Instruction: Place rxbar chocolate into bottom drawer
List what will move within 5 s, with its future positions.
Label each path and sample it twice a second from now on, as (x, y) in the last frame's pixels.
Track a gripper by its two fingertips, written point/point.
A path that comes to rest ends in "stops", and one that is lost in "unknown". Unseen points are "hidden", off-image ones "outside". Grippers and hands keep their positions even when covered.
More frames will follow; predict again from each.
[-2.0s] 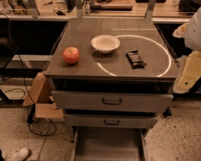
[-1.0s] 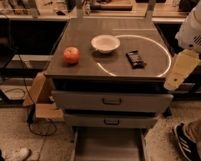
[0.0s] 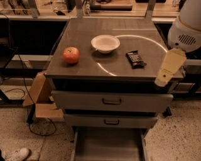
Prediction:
robot gripper with yellow fingers: (160, 85)/(176, 43) (152, 81)/(174, 44) (147, 79)/(172, 46) (146, 78)/(171, 46) (141, 74)/(168, 46) (135, 71)/(164, 47) (132, 70)/(163, 48) (132, 69)/(163, 49) (130, 66)/(161, 49) (128, 64)/(159, 49) (126, 65)/(157, 50)

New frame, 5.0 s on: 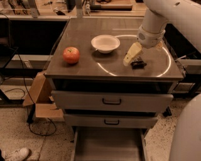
black rxbar chocolate bar: (136, 59) (136, 59) (136, 59) (136, 59) (136, 59) (134, 60) (129, 63) (128, 64) (128, 64) (130, 64) (139, 63)
robot gripper with yellow fingers: (126, 65)/(157, 50) (119, 65)/(152, 52) (114, 65)/(147, 53) (111, 66)/(143, 54) (114, 65)/(145, 56) (118, 66)/(140, 58) (122, 64)/(133, 58) (122, 64)/(133, 59) (121, 65)/(132, 59) (124, 64)/(135, 59) (132, 64)/(143, 59)

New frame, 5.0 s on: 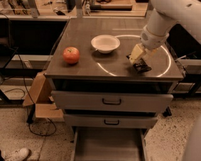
black rxbar chocolate bar: (139, 63) (149, 67) (153, 70) (154, 74) (157, 83) (154, 94) (150, 105) (145, 115) (140, 125) (137, 132) (133, 140)
robot gripper with yellow fingers: (132, 64)/(143, 59) (142, 67)/(153, 62) (146, 70)/(157, 66) (147, 74)/(158, 69) (150, 83)/(160, 78) (145, 93)/(156, 88) (142, 104)/(152, 100) (137, 114)/(147, 110) (133, 124)/(143, 119) (129, 131)/(139, 127) (125, 139)/(135, 135)

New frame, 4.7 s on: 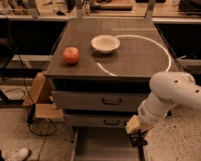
black rxbar chocolate bar: (136, 134) (131, 143) (129, 147) (125, 149) (122, 151) (119, 152) (116, 153) (112, 153) (108, 157) (107, 158) (106, 159)
robot gripper with yellow fingers: (128, 133)/(138, 129) (123, 142)/(134, 138) (122, 146)/(133, 142) (118, 148)/(129, 146) (115, 149)/(126, 148) (113, 149)/(124, 149) (110, 151)/(121, 151) (107, 153)/(118, 153) (104, 156)/(113, 157) (102, 157)/(112, 158) (102, 158)/(111, 159)

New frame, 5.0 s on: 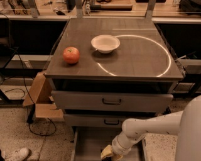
black rxbar chocolate bar: (106, 159) (106, 157) (106, 156) (105, 156) (104, 155) (103, 155) (101, 156) (100, 156) (98, 156) (95, 156) (95, 155)
robot gripper with yellow fingers: (102, 158)/(111, 159) (102, 156)/(111, 158) (102, 156)/(111, 158) (101, 155)/(110, 158) (100, 154)/(109, 158) (99, 154)/(107, 158) (98, 155)/(105, 158) (96, 155)/(104, 158) (95, 155)/(102, 158) (92, 154)/(100, 158) (92, 153)/(99, 157)

